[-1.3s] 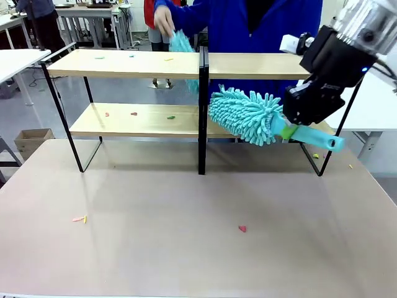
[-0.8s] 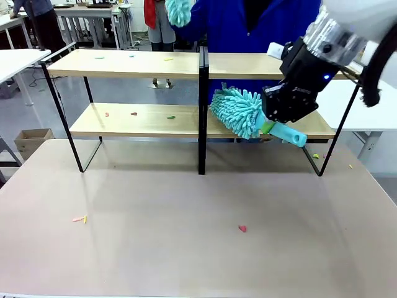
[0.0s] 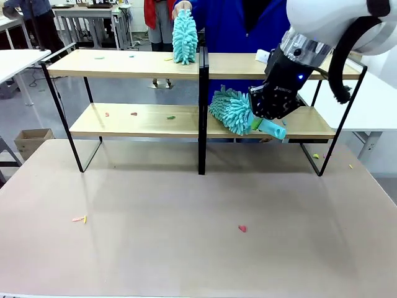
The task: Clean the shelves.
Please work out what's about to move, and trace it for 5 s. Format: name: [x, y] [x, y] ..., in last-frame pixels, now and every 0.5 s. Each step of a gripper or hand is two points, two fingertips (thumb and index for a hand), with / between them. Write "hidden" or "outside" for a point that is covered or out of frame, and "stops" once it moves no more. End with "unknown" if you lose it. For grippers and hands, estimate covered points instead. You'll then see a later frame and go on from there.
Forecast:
turquoise microfiber duster: [243, 115] [268, 120] [304, 119] [341, 115] [336, 132] [331, 149] [348, 87] [371, 14] [371, 14] [371, 14] [367, 16]
turquoise microfiber duster: [185, 36] [142, 34] [113, 33] [85, 32] [125, 43] [164, 55] [182, 94] [183, 130] [171, 93] [184, 89] [133, 89]
pale green scrap: [99, 58] [99, 58] hidden hidden hidden [50, 148] stops
small light blue scrap: [131, 56] hidden hidden hidden hidden [76, 140] stops
yellow scrap: [168, 60] hidden hidden hidden hidden [86, 148] stops
long blue scrap: [284, 122] hidden hidden [343, 177] hidden hidden hidden [343, 177] stops
human hand on the left: [187, 9]/[179, 14] [161, 12]/[156, 12] [140, 12]/[134, 12] [118, 11]/[112, 12] [133, 24]/[127, 27] [147, 37]/[143, 42] [164, 77]/[159, 82] [174, 113]/[168, 118] [158, 64]/[153, 69] [175, 53]/[169, 57] [147, 50]/[143, 55]
robot's right gripper: [257, 129]/[253, 128] [283, 139]/[278, 138] [331, 148]/[326, 146] [349, 136]/[344, 135] [331, 146]/[327, 145] [387, 178]/[387, 177] outside outside outside stops

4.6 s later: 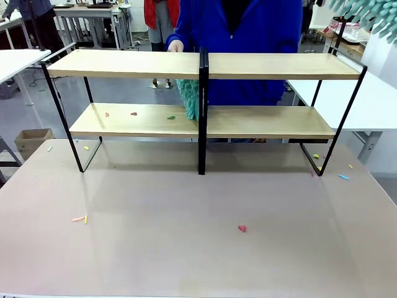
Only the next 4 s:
turquoise microfiber duster: [371, 14] [367, 16] [329, 117] [300, 195] [302, 194] [305, 225] stops
turquoise microfiber duster: [188, 90] [120, 89] [125, 86] [143, 84] [178, 126] hidden hidden hidden hidden
salmon pink scrap: [107, 114] hidden hidden [78, 154] stops
dark red scrap: [134, 114] hidden hidden [78, 150] stops
human hand on the left: [180, 53]/[174, 57] [139, 49]/[136, 55] [138, 49]/[135, 55] [142, 51]/[137, 56] [167, 99]/[163, 104] [185, 138]/[180, 142] [182, 138]/[177, 141] [188, 138]/[184, 142] outside
human hand on the right: [255, 138]/[257, 142] [254, 138]/[256, 142] [253, 138]/[255, 143] [252, 138]/[255, 143] [252, 138]/[257, 143] [260, 138]/[262, 143] [261, 138]/[265, 143] [260, 139]/[264, 143] [267, 139]/[270, 143]
robot's left gripper: outside outside outside/[2, 119] outside stops
robot's right gripper: outside outside outside [358, 207]/[359, 209] [362, 198]/[365, 202] [368, 178]/[369, 185] outside outside outside

